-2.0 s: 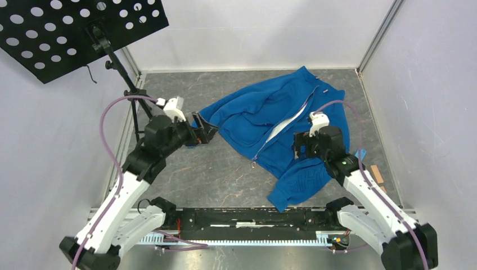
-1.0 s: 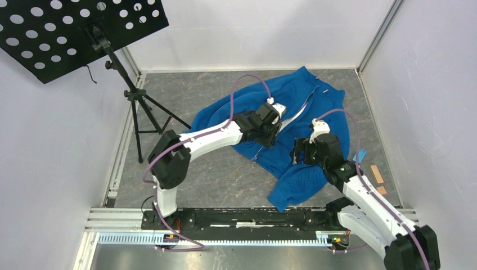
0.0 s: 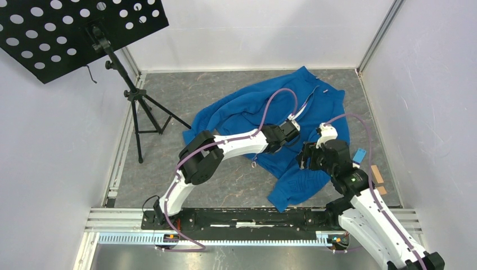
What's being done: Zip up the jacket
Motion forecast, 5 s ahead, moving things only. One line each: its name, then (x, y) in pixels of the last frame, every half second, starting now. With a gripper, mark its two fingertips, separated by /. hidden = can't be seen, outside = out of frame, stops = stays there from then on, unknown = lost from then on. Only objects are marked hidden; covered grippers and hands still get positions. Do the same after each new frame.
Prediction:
robot's left gripper: (266, 143)/(266, 143) (276, 139)/(276, 139) (296, 141)/(296, 141) (293, 143)/(293, 143) (292, 141)/(292, 141) (292, 142)/(292, 142) (295, 144)/(295, 144) (288, 149)/(295, 147) (286, 154)/(287, 154) (284, 146)/(284, 146) (293, 142)/(293, 142)
robot's right gripper: (297, 157)/(311, 155) (284, 160)/(298, 154) (281, 159)/(287, 156) (280, 156)/(289, 152) (287, 148)/(295, 147) (283, 154)/(288, 151) (284, 150)/(285, 149) (283, 152)/(283, 152) (282, 159)/(283, 159) (280, 164)/(285, 162) (277, 158)/(277, 158)

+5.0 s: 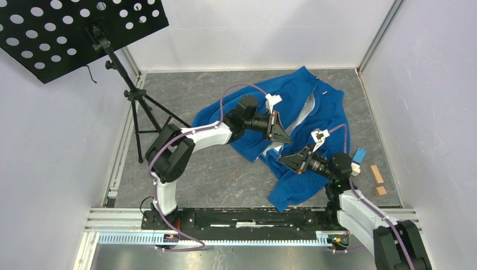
robot's left gripper: (292, 142)/(292, 142) (294, 140)/(294, 140) (296, 137)/(296, 137) (293, 139)/(293, 139) (292, 138)/(292, 138) (292, 140)/(292, 140) (283, 149)/(287, 148) (283, 149)/(283, 149) (290, 143)/(290, 143) stops
robot's right gripper: (278, 158)/(278, 158) (276, 148)/(277, 147) (284, 147)/(284, 147) (287, 147)/(291, 146) (288, 151)/(301, 148) (286, 151)/(292, 149) (290, 152)/(290, 152) (291, 151)/(298, 149) (281, 153)/(290, 146) (277, 157)/(284, 151) (282, 156)/(284, 151)

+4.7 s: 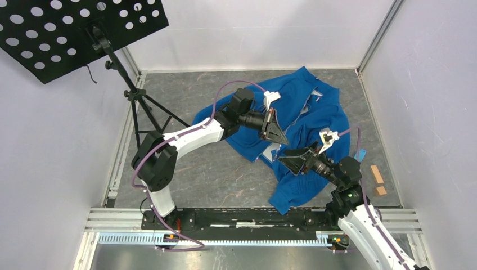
robot's left gripper: (288, 143)/(288, 143) (290, 144)/(290, 144) (294, 145)/(294, 145) (297, 147)/(297, 147) (298, 148)/(298, 148) (271, 139)/(280, 142) (256, 143)/(265, 148) (251, 148)/(258, 153) stops
robot's right gripper: (279, 157)/(285, 151) (283, 155)/(285, 151) (284, 154)/(284, 151) (285, 153)/(285, 151) (284, 153)/(284, 153) (287, 152)/(287, 152) (293, 154)/(293, 154) stops

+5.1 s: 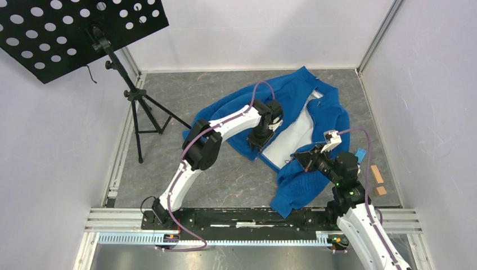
robot's left gripper: (253, 150)/(258, 154) (254, 151)/(256, 152) (259, 146)/(260, 147) (256, 148)/(257, 149) (254, 147)/(255, 147) (251, 144)/(254, 145) (251, 147)/(259, 150) (249, 146)/(256, 148) (251, 146)/(253, 147) (255, 139)/(255, 139) (258, 134)/(258, 134)
robot's right gripper: (295, 154)/(295, 154) (294, 153)/(294, 153) (290, 156)/(290, 156) (285, 158)/(285, 158) (282, 162)/(282, 162) (282, 162)/(282, 162) (283, 162)/(283, 162) (283, 162)/(283, 162) (283, 162)/(283, 162) (279, 158)/(279, 158) (272, 152)/(272, 152)

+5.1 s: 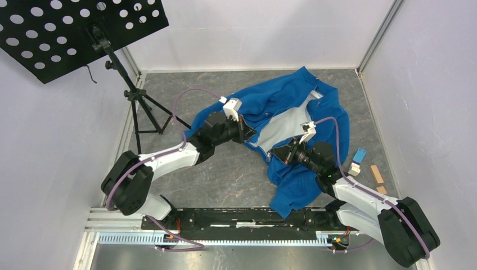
robot's right gripper: (272, 150)/(272, 150) (270, 141)/(270, 141) (268, 138)/(268, 138) (267, 136)/(267, 136) (267, 135)/(267, 135) (266, 135)/(266, 135) (265, 136)/(265, 136) (265, 135)/(265, 135) (265, 133)/(265, 133) (265, 131)/(265, 131) (267, 129)/(267, 129)

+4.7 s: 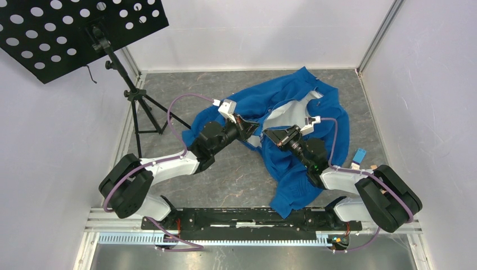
robot's left gripper: (259, 123)/(259, 123) (262, 124)/(262, 124) (258, 128)/(258, 128) (256, 128)/(264, 129) (259, 130)/(261, 130) (261, 130)/(263, 130) (265, 131)/(265, 131) (264, 134)/(264, 134) (264, 137)/(264, 137) (255, 141)/(260, 142) (251, 135)/(257, 136)

